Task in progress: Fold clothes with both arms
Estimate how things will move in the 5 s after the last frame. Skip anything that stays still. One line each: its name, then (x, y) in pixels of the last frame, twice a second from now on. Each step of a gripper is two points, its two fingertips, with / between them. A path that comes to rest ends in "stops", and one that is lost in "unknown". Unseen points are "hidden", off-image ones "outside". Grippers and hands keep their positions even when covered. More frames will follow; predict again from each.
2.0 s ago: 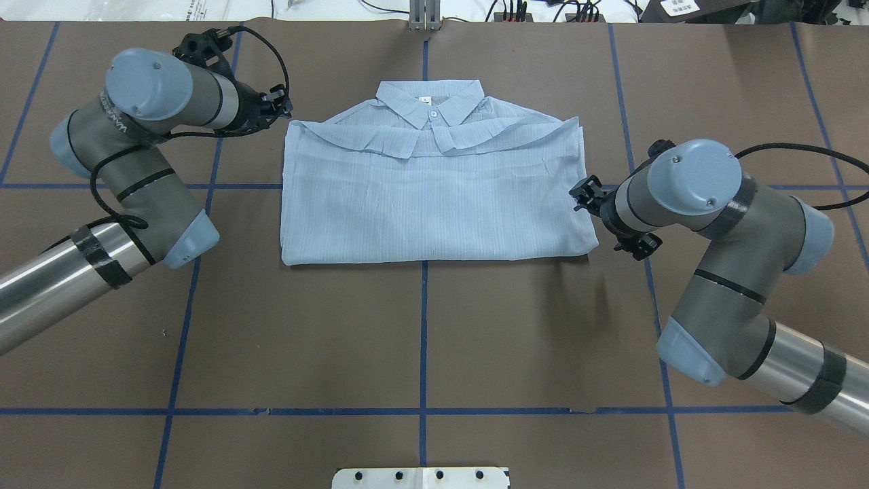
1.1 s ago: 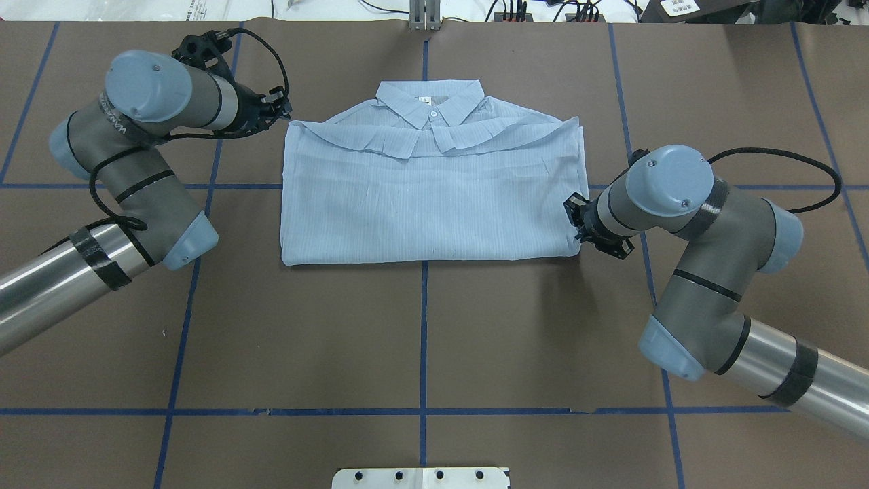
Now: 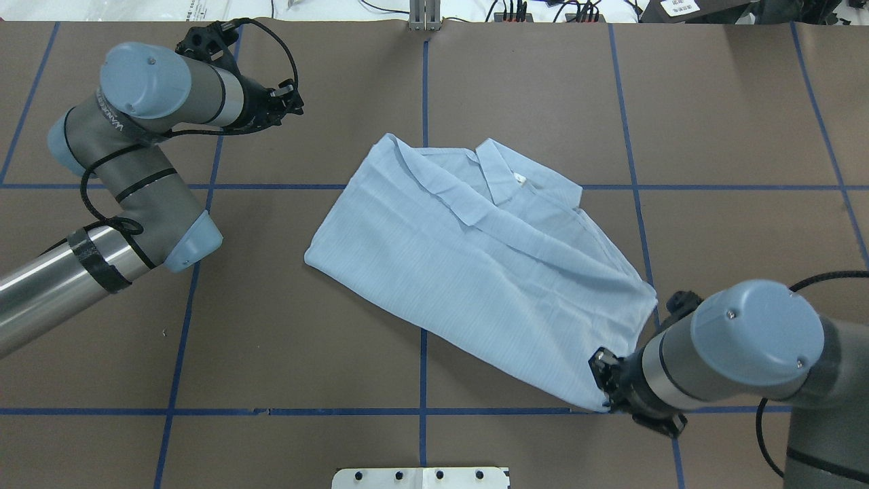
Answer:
light blue collared shirt: (487, 266) (512, 325) (512, 325) (512, 325) (512, 325) (513, 325) (492, 310) (459, 281) (432, 254) stops
robot's left gripper: (282, 122)/(302, 112) (306, 180)/(328, 167) (327, 270)/(357, 250) (341, 321)/(370, 300) (340, 312)/(365, 295) (340, 288)/(352, 280) (319, 207)/(319, 207) (339, 113)/(339, 113) (332, 102)/(348, 94) (282, 140)/(305, 132) (251, 158)/(276, 151)
robot's right gripper: (609, 409)/(610, 409) outside (564, 360)/(612, 410) (578, 247)/(624, 285) (579, 217)/(623, 252) (582, 217)/(626, 252) (581, 217)/(624, 252) (568, 219)/(611, 254) (519, 248)/(565, 280) (469, 318)/(520, 339) (470, 359)/(523, 353)

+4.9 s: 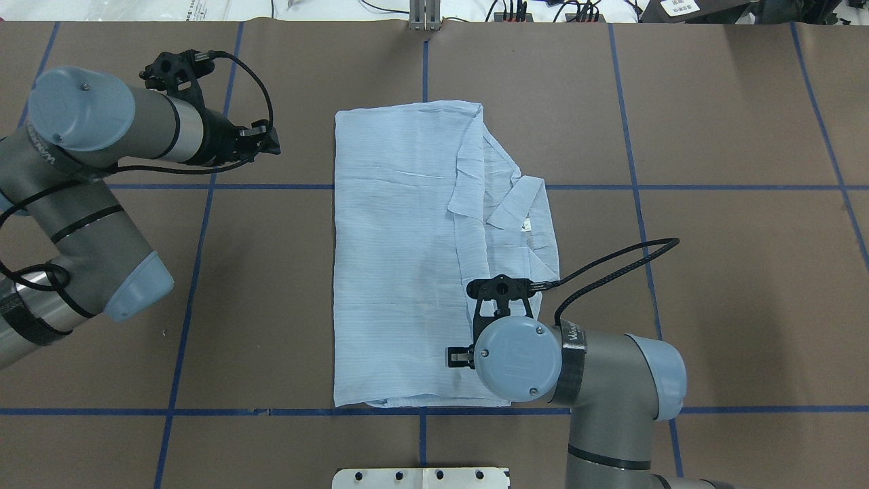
robot's right gripper: (468, 355)/(523, 355) (483, 359)/(533, 342) (509, 347)/(558, 329) (568, 350)/(620, 333) (553, 337)/(606, 323) (513, 326)/(567, 339) (486, 334)/(522, 374) (487, 344)/(513, 385) (488, 350)/(514, 391) (490, 353)/(515, 393) (489, 357)/(512, 394)

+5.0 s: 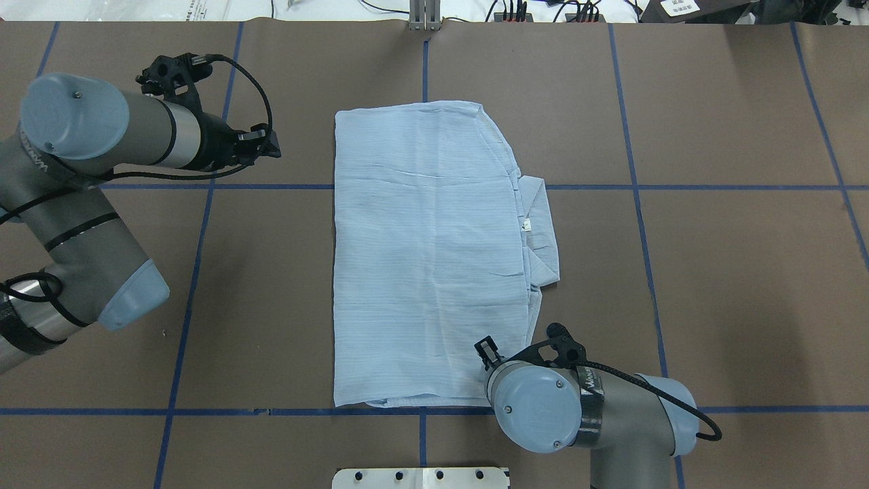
robot's left gripper: (254, 159)/(279, 152) (253, 156)/(278, 149) (272, 177)/(296, 167) (326, 281)/(347, 265) (326, 364)/(347, 345) (329, 395)/(351, 376) (331, 402)/(351, 385) (345, 397)/(345, 397) (358, 407)/(358, 407) (354, 377)/(354, 377) (340, 258)/(341, 258)
robot's right gripper: (490, 358)/(512, 393) (499, 380)/(500, 382) (498, 382)/(498, 382) (499, 381)/(499, 381) (500, 382)/(500, 382) (499, 382)/(500, 383) (499, 382)/(500, 383) (499, 382)/(499, 383) (504, 393)/(505, 393) (511, 353)/(512, 354) (498, 269)/(498, 270)

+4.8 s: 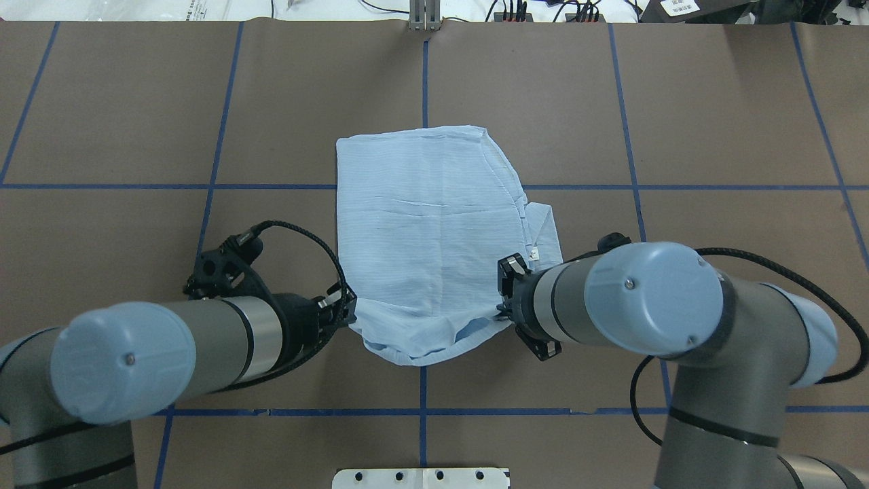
light blue collared shirt: (433, 244) (434, 231) (435, 217) (436, 204) stops
robot's left gripper: (349, 315)/(350, 315) (339, 208)/(339, 208) (346, 164)/(347, 163) (342, 134)/(342, 134) (342, 133)/(343, 132) (320, 118)/(328, 113) (272, 133)/(281, 129) (148, 133)/(167, 133) outside/(31, 147) outside outside
robot's right gripper: (505, 308)/(505, 308) (493, 232)/(494, 233) (471, 167)/(472, 167) (469, 125)/(469, 126) (469, 125)/(471, 127) (476, 89)/(504, 118) (521, 99)/(559, 126) (630, 117)/(678, 131) (738, 156)/(793, 162) (802, 195)/(860, 198) outside

